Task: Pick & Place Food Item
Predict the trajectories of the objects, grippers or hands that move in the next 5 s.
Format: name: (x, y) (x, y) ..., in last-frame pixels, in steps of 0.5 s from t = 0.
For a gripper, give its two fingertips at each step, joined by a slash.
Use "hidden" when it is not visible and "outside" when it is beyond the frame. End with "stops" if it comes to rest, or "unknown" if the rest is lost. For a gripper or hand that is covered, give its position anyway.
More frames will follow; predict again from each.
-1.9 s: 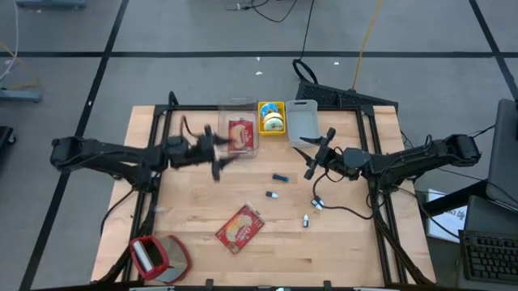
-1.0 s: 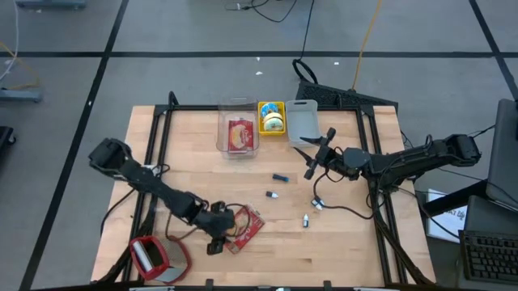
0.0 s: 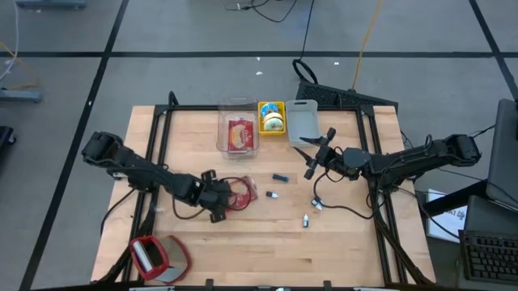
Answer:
red food packet: (235, 195) (235, 195) (235, 194) (237, 190) (237, 190) (238, 189) (242, 192) (246, 196) stops
small white-capped bottle: (272, 195) (272, 195) (272, 195) (272, 195) (272, 195) (272, 195) (281, 194) (292, 194) (299, 193) stops
robot's left gripper: (222, 189)/(225, 200) (222, 207)/(222, 215) (222, 204)/(222, 215) (212, 182)/(216, 193) (228, 179)/(234, 189) (253, 194)/(257, 204) (245, 217)/(248, 227) (238, 194)/(242, 204) (226, 176)/(234, 183) (229, 176)/(236, 183) (231, 179)/(238, 186)

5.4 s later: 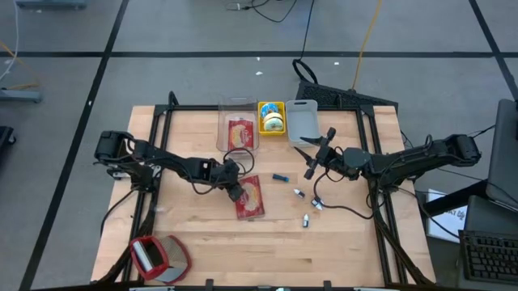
red food packet: (248, 198) (253, 200) (253, 181) (243, 150) (237, 133) (239, 132) (241, 138) (241, 138) (239, 135) stops
robot's left gripper: (233, 180)/(237, 185) (238, 181)/(238, 181) (251, 175)/(251, 175) (239, 142)/(239, 142) (231, 113)/(231, 113) (233, 117)/(233, 117) (235, 124)/(235, 124) (231, 127)/(231, 127) (227, 122)/(228, 123) (225, 111)/(234, 117) (236, 131)/(242, 143)
robot's right gripper: (295, 146)/(299, 138) (295, 146)/(299, 138) (295, 146)/(299, 138) (295, 146)/(299, 138) (295, 146)/(299, 138) (295, 146)/(299, 138) (295, 145)/(299, 137) (295, 145)/(300, 137) (295, 145)/(300, 137) (295, 145)/(300, 137) (295, 171)/(298, 161)

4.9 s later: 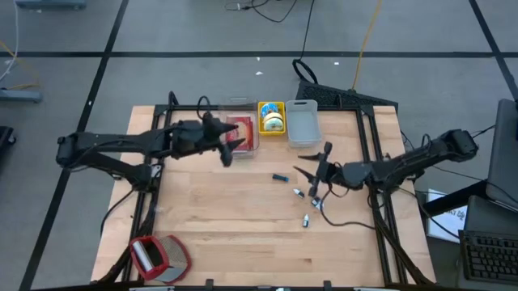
small white-capped bottle: (316, 205) hidden hidden hidden (294, 211) stops
robot's left gripper: (238, 126)/(245, 137) (227, 157)/(229, 171) (225, 167)/(226, 180) stops
robot's right gripper: (294, 165)/(297, 157) (308, 188)/(313, 177) (319, 196)/(323, 187) (324, 202)/(328, 194) (321, 217)/(324, 208) (321, 216)/(324, 207) (321, 216)/(324, 208) (321, 215)/(322, 211) (318, 214)/(321, 207) (318, 211)/(319, 208) (307, 208)/(308, 204)

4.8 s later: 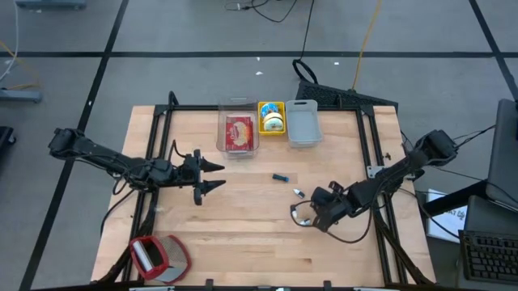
small white-capped bottle: hidden (287, 192) (280, 154) (293, 118) hidden hidden hidden hidden hidden hidden (300, 124)
robot's right gripper: (314, 210)/(316, 206) (289, 196)/(290, 192) (280, 158)/(282, 154) (291, 122)/(293, 120) (295, 113)/(297, 111) (295, 122)/(297, 120) (296, 123)/(298, 121) (295, 123)/(299, 120) (294, 119)/(298, 114) (286, 144)/(289, 137) (286, 179)/(288, 170)

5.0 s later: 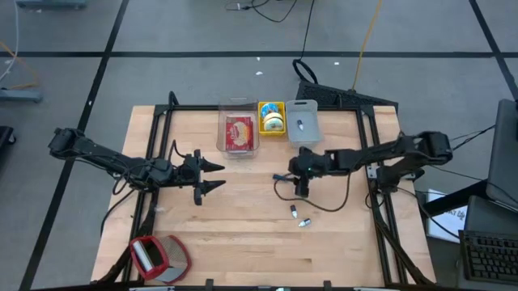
small dark teal tube: (280, 178) (280, 178) (280, 179) (279, 180) (280, 180) (281, 175) (283, 162) (288, 147) (294, 133) (301, 119) (304, 114)
robot's right gripper: (286, 179)/(288, 170) (282, 188)/(284, 177) (283, 186)/(284, 179) (283, 185)/(284, 180) (283, 184)/(284, 180) (283, 180)/(284, 176) (284, 167)/(285, 163) (288, 153)/(290, 150) (293, 139)/(295, 136) (302, 124)/(304, 122) (303, 114)/(305, 112)

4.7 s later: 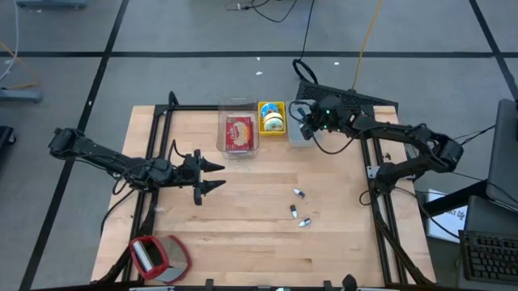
robot's right gripper: (302, 118)/(305, 116) (300, 114)/(303, 112) (301, 119)/(304, 117) (301, 119)/(304, 117) (299, 119)/(304, 116) (286, 141)/(289, 135) (287, 190)/(287, 182) (299, 199)/(302, 187) (295, 195)/(299, 184) (295, 196)/(298, 187) (295, 194)/(297, 188)

